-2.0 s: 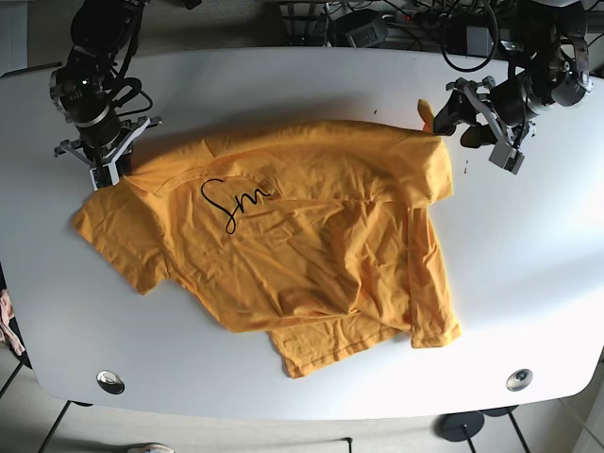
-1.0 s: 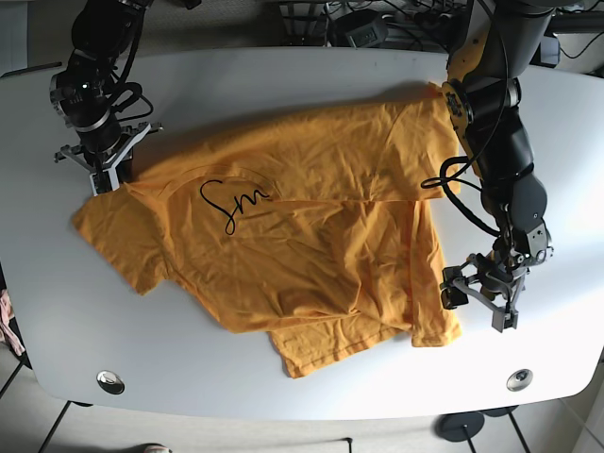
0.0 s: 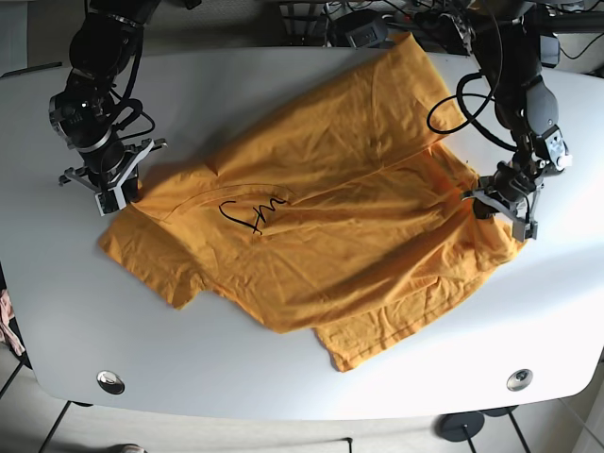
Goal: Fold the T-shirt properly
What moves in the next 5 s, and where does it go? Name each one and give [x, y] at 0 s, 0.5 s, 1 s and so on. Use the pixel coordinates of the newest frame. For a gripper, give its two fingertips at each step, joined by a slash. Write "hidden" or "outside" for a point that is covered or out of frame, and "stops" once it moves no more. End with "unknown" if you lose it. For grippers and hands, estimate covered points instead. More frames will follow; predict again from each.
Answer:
orange T-shirt with black lettering: [327, 222] [342, 176] [342, 175] [342, 175] [342, 175] [341, 175] [337, 182] [319, 221] [376, 395] [389, 374] [331, 266]
robot's left gripper: [486, 220]/[485, 220] [505, 142]/[503, 142] [521, 153]/[488, 155] [501, 294]/[470, 296] [469, 290]/[440, 290] [439, 275]/[412, 268] [434, 266]/[434, 266] [453, 375]/[452, 375] outside outside [554, 273]/[553, 273]
robot's right gripper: [131, 201]/[128, 202] [133, 194]/[131, 195] [133, 195]/[131, 196] [137, 199]/[135, 199] [138, 200]/[136, 201] [138, 204]/[136, 205] [137, 208]/[135, 209] [124, 300]/[121, 300] outside [104, 419]/[101, 420] [154, 214]/[151, 215]

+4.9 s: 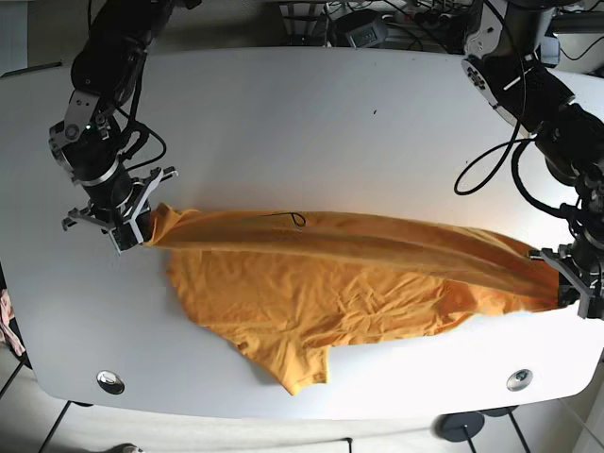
orange T-shirt with black lettering: [332, 280] [334, 238] [341, 215] [344, 202] [344, 202] [344, 202] [343, 200] [342, 200] [336, 176] [334, 165] [334, 164]
robot's left gripper: [564, 304]/[563, 304] [541, 176]/[540, 176] [545, 145]/[544, 145] [567, 138]/[536, 138] [562, 134]/[533, 135] [557, 129]/[529, 131] [572, 106]/[544, 110] [541, 109]/[525, 111] [545, 84]/[543, 84] [566, 94]/[542, 93] [566, 177]/[537, 175]
robot's right gripper: [145, 238]/[142, 239] [163, 148]/[160, 149] [139, 131]/[132, 132] [162, 120]/[122, 130] [153, 116]/[116, 122] [175, 90]/[140, 95] [160, 95]/[157, 95] [156, 98]/[154, 99] [136, 71]/[134, 72] [139, 59]/[101, 69] [128, 155]/[86, 165]

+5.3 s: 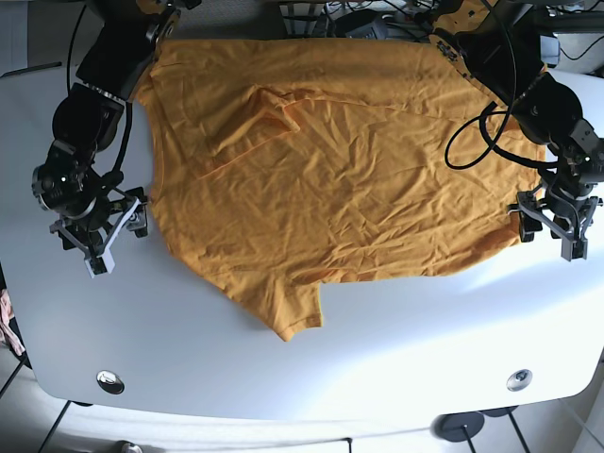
orange T-shirt with black lettering: [334, 164] [334, 164] [334, 164] [334, 164] [329, 169] [325, 158] [323, 134] [323, 126] stops
robot's left gripper: [552, 233]/[526, 235] [515, 263]/[488, 261] [552, 254]/[520, 261] [540, 232]/[508, 241] [514, 244]/[512, 244] [527, 247]/[525, 247] [522, 186]/[519, 185] [543, 168]/[513, 162] [530, 159]/[501, 154] [531, 153]/[503, 149] [531, 155]/[503, 150]
robot's right gripper: [141, 229]/[102, 238] [199, 265]/[165, 269] [209, 261]/[204, 261] [209, 260]/[204, 261] [196, 269]/[193, 270] [152, 265]/[149, 266] [153, 171]/[150, 172] [167, 144]/[123, 159] [181, 202]/[140, 213] [231, 204]/[194, 215] [202, 209]/[200, 210]

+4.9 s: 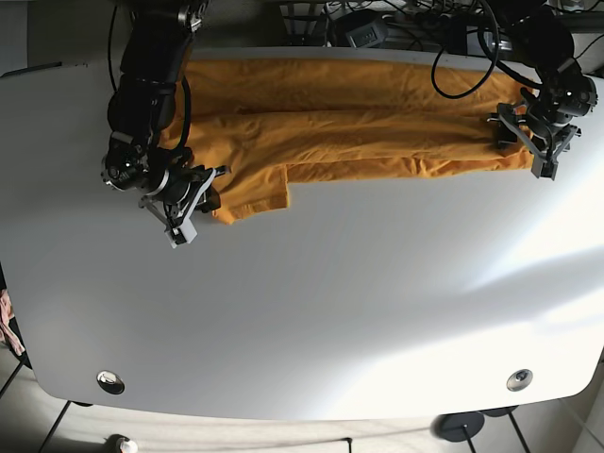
orange T-shirt with black lettering: [324, 124] [328, 120] [328, 120] [325, 137] [318, 180] [316, 180] [317, 179] [277, 183] [265, 184] stops
robot's left gripper: [531, 154]/[503, 150] [529, 150]/[501, 146] [538, 181]/[508, 175] [520, 140]/[493, 136] [512, 186]/[486, 183] [535, 178]/[508, 185] [498, 186]/[495, 187] [399, 200]/[395, 199] [345, 211]/[336, 207] [329, 232]/[298, 217] [415, 218]/[411, 217]
robot's right gripper: [213, 209]/[211, 209] [179, 156]/[176, 157] [194, 146]/[147, 157] [201, 125]/[195, 127] [182, 189]/[176, 191] [182, 189]/[176, 191] [181, 189]/[175, 191] [185, 189]/[179, 191] [186, 189]/[180, 190] [187, 189]/[180, 191] [141, 222]/[96, 220]

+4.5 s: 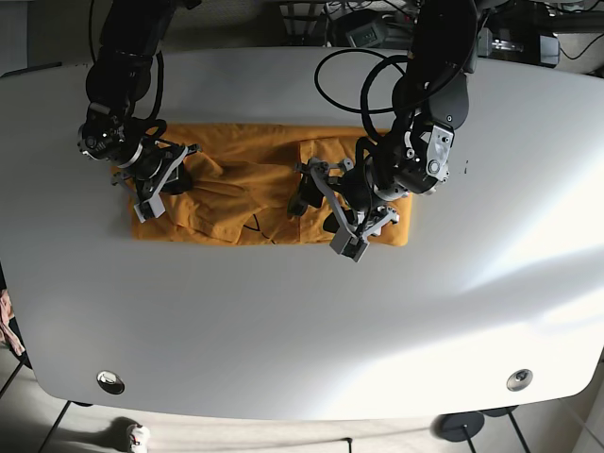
orange T-shirt with black lettering: [264, 185] [264, 185] [267, 186] [281, 192] [295, 198] [303, 201] stops
robot's left gripper: [329, 232]/[298, 217] [415, 218]/[411, 217] [407, 198]/[404, 197] [407, 197]/[404, 196] [399, 197]/[396, 196] [372, 198]/[369, 197] [373, 198]/[370, 197] [396, 224]/[393, 223] [480, 235]/[476, 234] [397, 215]/[394, 213] [353, 178]/[350, 176]
robot's right gripper: [187, 189]/[180, 191] [141, 222]/[96, 220] [121, 196]/[94, 180] [169, 196]/[157, 191] [167, 209]/[164, 209] [329, 214]/[326, 215] [341, 236]/[318, 240] [302, 216]/[268, 231] [395, 152]/[367, 174] [297, 239]/[276, 246] [261, 282]/[257, 283]

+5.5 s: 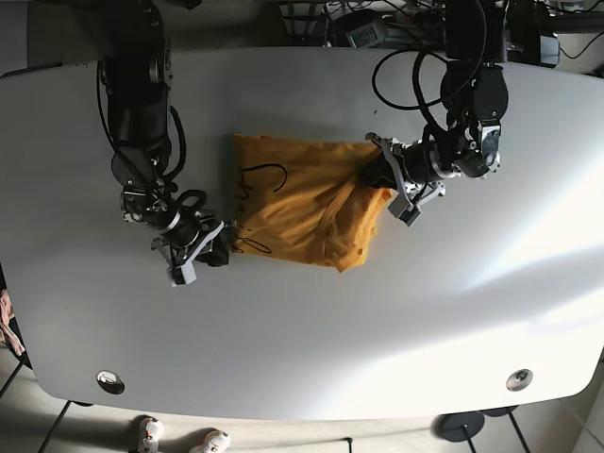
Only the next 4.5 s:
orange T-shirt with black lettering: [308, 200] [310, 210] [312, 221] [325, 224] [333, 221] [344, 216] [454, 200] [544, 182] [580, 164] [587, 160]
robot's left gripper: [372, 184]/[369, 182] [375, 215]/[371, 213] [386, 213]/[383, 211] [388, 283]/[385, 282] [397, 297]/[368, 297] [343, 242]/[302, 232] [484, 228]/[447, 214] [584, 198]/[553, 183] outside/[591, 186] [566, 257]/[526, 244]
robot's right gripper: [222, 261]/[219, 261] [216, 269]/[213, 270] [234, 245]/[231, 246] [269, 197]/[266, 198] [221, 223]/[217, 224] [196, 234]/[193, 235] [198, 234]/[194, 235] [198, 232]/[195, 233] [198, 222]/[194, 224] [189, 202]/[185, 203]

